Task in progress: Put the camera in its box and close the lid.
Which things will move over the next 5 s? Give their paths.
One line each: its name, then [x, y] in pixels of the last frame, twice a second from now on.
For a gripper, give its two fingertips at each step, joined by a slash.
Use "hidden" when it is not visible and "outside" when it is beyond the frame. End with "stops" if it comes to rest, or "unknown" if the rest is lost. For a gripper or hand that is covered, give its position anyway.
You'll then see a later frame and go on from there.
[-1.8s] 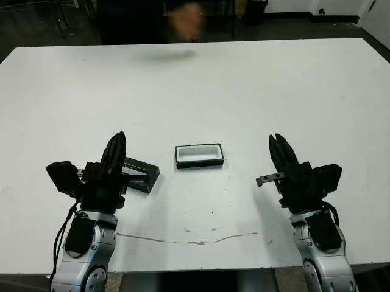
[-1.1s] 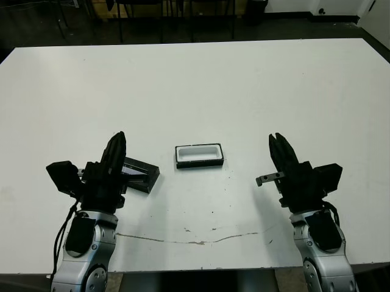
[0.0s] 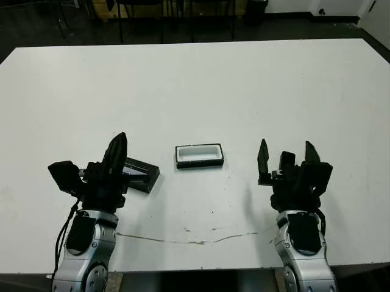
black rectangular camera: [286, 171] [286, 171] [286, 171] [286, 171] [286, 171] [286, 171] [286, 171] [289, 171] [281, 147] [272, 124] [259, 114]
left gripper: [121, 133]/[124, 132] [120, 134]/[123, 133] [120, 135]/[123, 135] [120, 137]/[123, 136] [123, 137]/[126, 137] [125, 138]/[128, 137] stops
right gripper: [264, 138]/[307, 141] [268, 142]/[322, 149] [267, 153]/[318, 162] [265, 160]/[314, 172] [263, 163]/[311, 176] [261, 165]/[308, 179] [269, 169]/[302, 179] [280, 172]/[297, 178] [275, 153]/[292, 153] [270, 133]/[286, 129] [259, 125]/[272, 116]

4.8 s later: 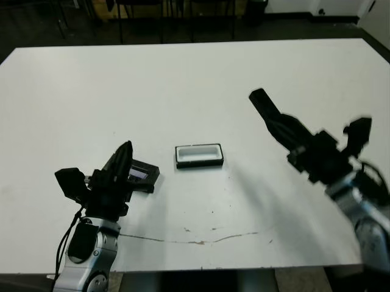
black rectangular camera: [268, 109] [246, 121] [225, 133] [208, 142] [208, 146] [205, 148] [202, 150] [198, 152] stops
left gripper: [127, 141]/[130, 141] [124, 139]/[127, 138] [121, 136]/[124, 135] [119, 134]/[122, 133] [120, 135]/[124, 134] [121, 136]/[125, 134] [122, 136]/[126, 135] [123, 137]/[126, 136] [124, 138]/[127, 137] [122, 138]/[125, 137] [107, 131]/[111, 131]
right gripper: [266, 121]/[282, 114] [249, 130]/[258, 120] [231, 138]/[233, 126] [217, 146]/[214, 132] [217, 150]/[213, 135] [214, 152]/[211, 138] [210, 155]/[207, 140] [205, 155]/[203, 140] [207, 150]/[203, 129] [219, 131]/[222, 95] [233, 103]/[260, 67]

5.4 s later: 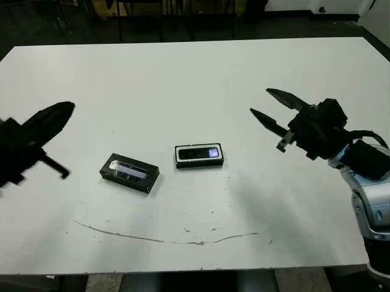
black box lid: [130, 173] [130, 173] [130, 173] [130, 173] [128, 175] [123, 189] [123, 199] stops
left gripper: [70, 102]/[75, 105] [98, 102]/[101, 105] [123, 117]/[125, 119] [128, 141]/[130, 143] [123, 158]/[124, 161] [115, 177]/[115, 180] [108, 190]/[108, 194] [97, 174]/[100, 179] [74, 130]/[82, 136] [87, 129]/[104, 150] [106, 148]/[125, 179]
right gripper: [250, 109]/[266, 89] [255, 103]/[264, 93] [257, 102]/[261, 96] [255, 103]/[259, 97] [256, 102]/[260, 96] [256, 102]/[260, 96] [257, 102]/[261, 96] [258, 103]/[262, 97] [261, 104]/[266, 98] [262, 106]/[267, 100] [262, 108]/[266, 102]

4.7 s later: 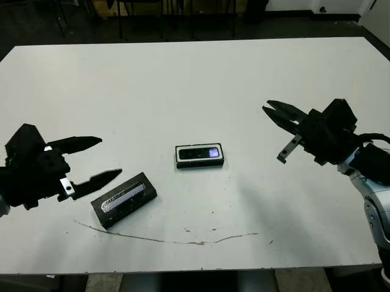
black box lid: [124, 200] [124, 200] [124, 200] [124, 200] [125, 202] [125, 199] [126, 186] [135, 158] [155, 120] [173, 136] [182, 142]
left gripper: [102, 141]/[122, 170] [108, 152]/[127, 185] [115, 164]/[132, 201] [121, 176]/[136, 217] [118, 183]/[136, 222] [119, 188]/[136, 221] [116, 178]/[135, 199] [122, 151]/[143, 172] [142, 113]/[160, 134] [164, 128]/[176, 148] [172, 136]/[182, 155]
right gripper: [262, 107]/[266, 102] [262, 108]/[266, 103] [262, 110]/[267, 104] [262, 111]/[267, 106] [261, 112]/[266, 106] [262, 113]/[266, 108] [263, 115]/[268, 109] [263, 116]/[267, 111] [263, 117]/[268, 112] stops

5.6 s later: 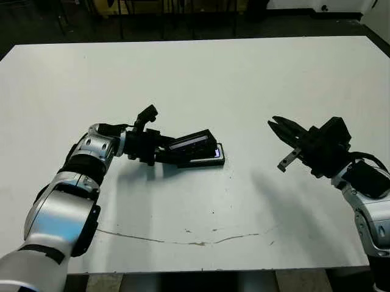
black box lid: [191, 146] [193, 148] [195, 150] [200, 152] [204, 154] [204, 154] [204, 154] [203, 154] stops
left gripper: [180, 141]/[190, 161] [183, 142]/[192, 164] [185, 143]/[193, 167] [190, 144]/[197, 168] [195, 144]/[200, 169] [190, 145]/[196, 170] [163, 144]/[172, 172] [136, 144]/[148, 175] [141, 143]/[153, 169] [195, 142]/[201, 152] [218, 140]/[222, 141]
right gripper: [268, 122]/[272, 117] [269, 121]/[274, 116] [271, 120]/[275, 116] [273, 121]/[277, 117] [274, 122]/[278, 117] [273, 124]/[276, 120] [270, 125]/[274, 121] [268, 127]/[272, 123] [268, 128]/[273, 124] [272, 129]/[277, 126] [275, 129]/[281, 126]

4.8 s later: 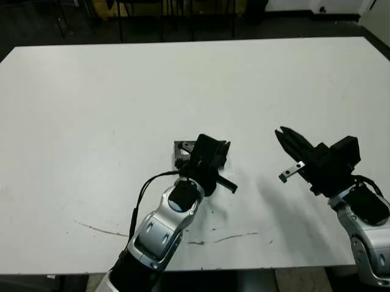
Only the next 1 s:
left gripper: [227, 141]/[230, 142] [205, 139]/[208, 140] [199, 140]/[203, 141]

